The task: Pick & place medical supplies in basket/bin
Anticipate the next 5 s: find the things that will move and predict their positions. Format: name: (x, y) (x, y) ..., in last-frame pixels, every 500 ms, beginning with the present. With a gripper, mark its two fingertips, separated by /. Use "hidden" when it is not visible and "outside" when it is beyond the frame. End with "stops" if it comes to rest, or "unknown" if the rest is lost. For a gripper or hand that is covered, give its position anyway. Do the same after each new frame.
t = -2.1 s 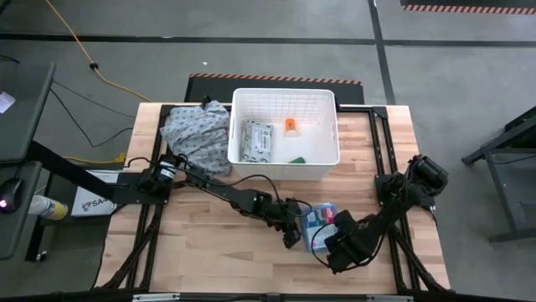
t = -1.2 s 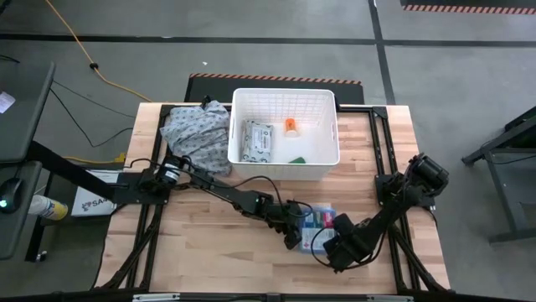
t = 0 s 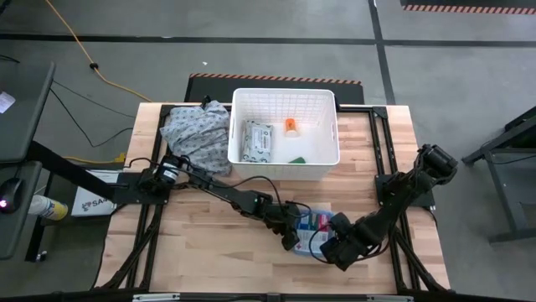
robot's right gripper: (327, 239)/(335, 233) (320, 240)/(326, 236) (304, 226)/(309, 222) (309, 227)/(314, 223) (311, 228)/(317, 224) (315, 229)/(321, 224) (332, 230)/(338, 225) (342, 230)/(349, 226) (339, 235)/(346, 231) (337, 235)/(345, 230) (333, 236)/(345, 227)

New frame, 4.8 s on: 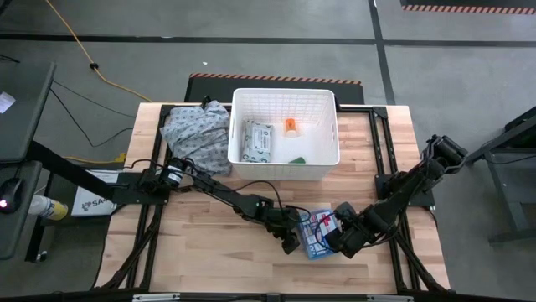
blue first aid kit: (320, 234) (318, 235) (317, 236) (316, 238) (315, 238) (314, 237) (312, 235) (312, 234) (313, 237) (329, 241) (333, 243)
robot's right gripper: (336, 236)/(346, 229) (328, 238)/(339, 231) (322, 241)/(332, 234) (324, 240)/(329, 236) (322, 237)/(327, 233) (321, 236)/(326, 233) (320, 234)/(325, 230) (318, 232)/(323, 227) (304, 238)/(309, 232) stops

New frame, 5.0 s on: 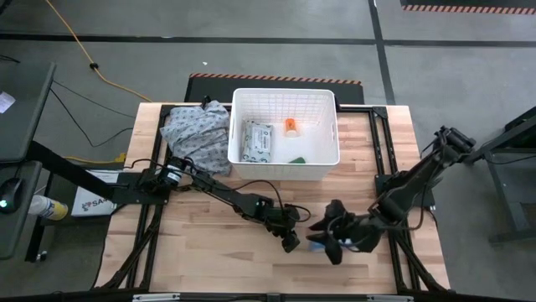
robot's right gripper: (306, 238)/(308, 230) (325, 241)/(324, 235) (338, 243)/(337, 238) (341, 238)/(341, 233) (346, 234)/(346, 227) (344, 235)/(343, 220) (347, 240)/(345, 223) (346, 239)/(345, 222) (346, 241)/(345, 224) stops

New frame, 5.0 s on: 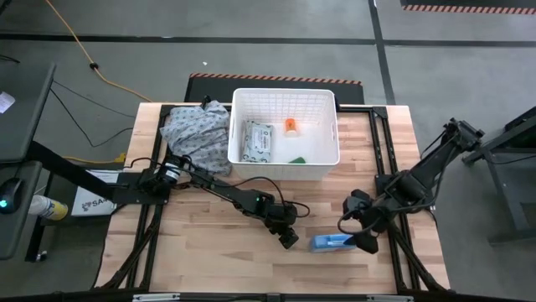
robot's right gripper: (344, 244)/(343, 222) (343, 249)/(341, 226) (345, 252)/(344, 228) (345, 253)/(344, 230) (344, 256)/(343, 232) (342, 252)/(343, 229) (340, 252)/(342, 229) (339, 252)/(340, 229) (340, 251)/(342, 228) (341, 247)/(342, 231) (340, 242)/(341, 233)

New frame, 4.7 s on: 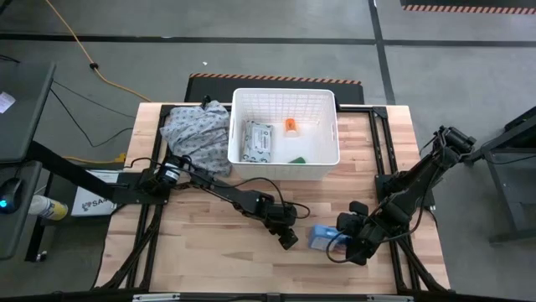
blue first aid kit: (332, 240) (333, 228) (334, 217) (337, 200) (334, 188) (326, 168) (317, 143) (304, 111) (289, 111) (280, 119) (281, 122)
robot's left gripper: (284, 233)/(291, 242) (282, 234)/(288, 243) (275, 233)/(282, 242) (266, 236)/(274, 245) (261, 240)/(269, 249) (260, 240)/(267, 249) (250, 240)/(258, 249) (231, 229)/(238, 239) (228, 226)/(235, 237) (219, 222)/(227, 234) (216, 219)/(224, 230)
robot's right gripper: (341, 244)/(342, 234) (341, 241)/(341, 232) (345, 225)/(346, 215) (353, 205)/(354, 195) (349, 194)/(351, 184) (343, 181)/(346, 171) (330, 154)/(335, 144) (316, 122)/(322, 113) (298, 117)/(302, 109) (287, 122)/(291, 115) (288, 126)/(291, 119)

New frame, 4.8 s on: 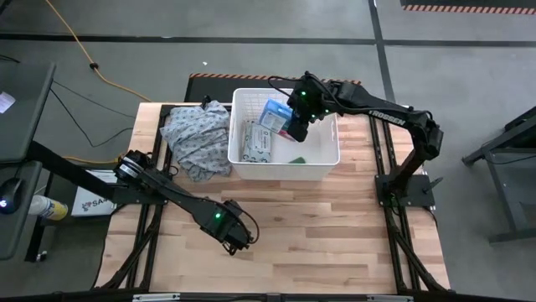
blue first aid kit: (281, 121) (281, 123) (280, 126) (279, 128) (282, 137) (281, 138) (291, 129) (296, 126) (296, 128) (298, 132) (301, 138)
robot's right gripper: (288, 122)/(291, 116) (285, 128)/(289, 122) (283, 132)/(286, 125) (283, 129)/(286, 123) (286, 138)/(289, 132) (287, 140)/(290, 134) (292, 130)/(296, 123) (300, 129)/(304, 122) (300, 132)/(304, 126) stops

